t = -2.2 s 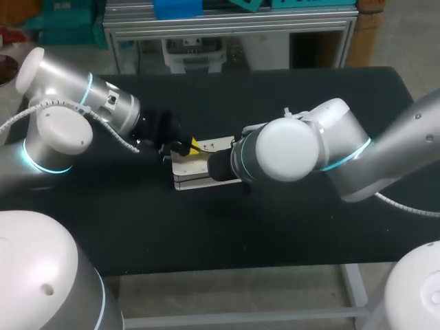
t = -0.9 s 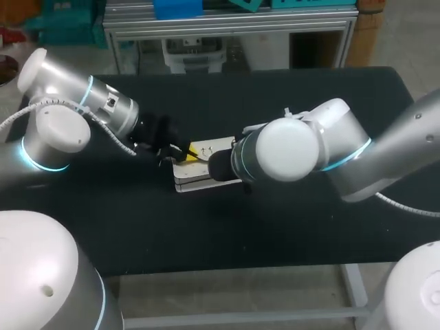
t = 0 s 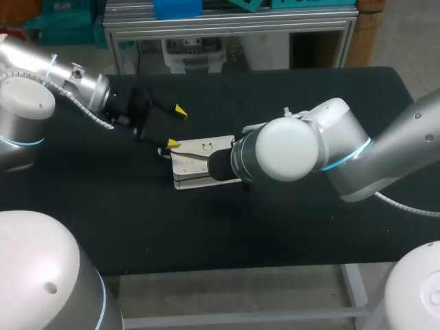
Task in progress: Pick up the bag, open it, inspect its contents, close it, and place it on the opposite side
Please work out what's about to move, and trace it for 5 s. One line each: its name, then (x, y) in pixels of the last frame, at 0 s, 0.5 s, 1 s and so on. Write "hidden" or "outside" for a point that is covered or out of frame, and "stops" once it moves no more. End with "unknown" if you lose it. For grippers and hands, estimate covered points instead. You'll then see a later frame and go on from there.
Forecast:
robot's left gripper: (179, 128) (178, 125) (168, 125) (164, 129) (159, 128) (156, 132) (156, 128) (154, 130) (159, 133) (163, 132) (165, 141)
robot's right gripper: (234, 163) (229, 163) (239, 144) (247, 119) (258, 117) (262, 118) (259, 112) (266, 114) (265, 107) (262, 111) (257, 123)

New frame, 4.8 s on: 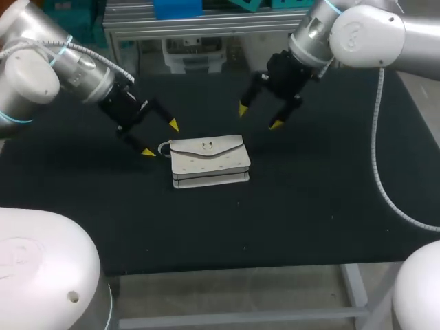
robot's left gripper: (162, 139) (169, 142) (171, 145) (173, 146) (173, 149) (172, 149) (174, 151) (174, 151) (174, 151) (178, 154) (177, 152)
robot's right gripper: (259, 118) (252, 130) (245, 140) (240, 142) (238, 144) (239, 147) (238, 148) (239, 149) (243, 145) (240, 147) (239, 145)

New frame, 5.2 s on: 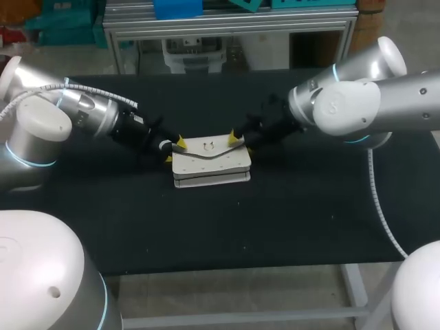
small white handbag: (211, 161) (212, 161) (213, 161) (210, 158) (201, 152) (191, 146) (170, 136) (136, 122) (108, 111) (90, 105) (81, 104)
robot's left gripper: (178, 151) (174, 154) (177, 159) (178, 159) (169, 149) (170, 147) (137, 131) (104, 116) (75, 106) (57, 102) (47, 101)
robot's right gripper: (239, 145) (244, 145) (258, 143) (279, 136) (300, 126) (302, 125) (347, 105) (371, 88) (379, 80) (386, 71) (387, 69)

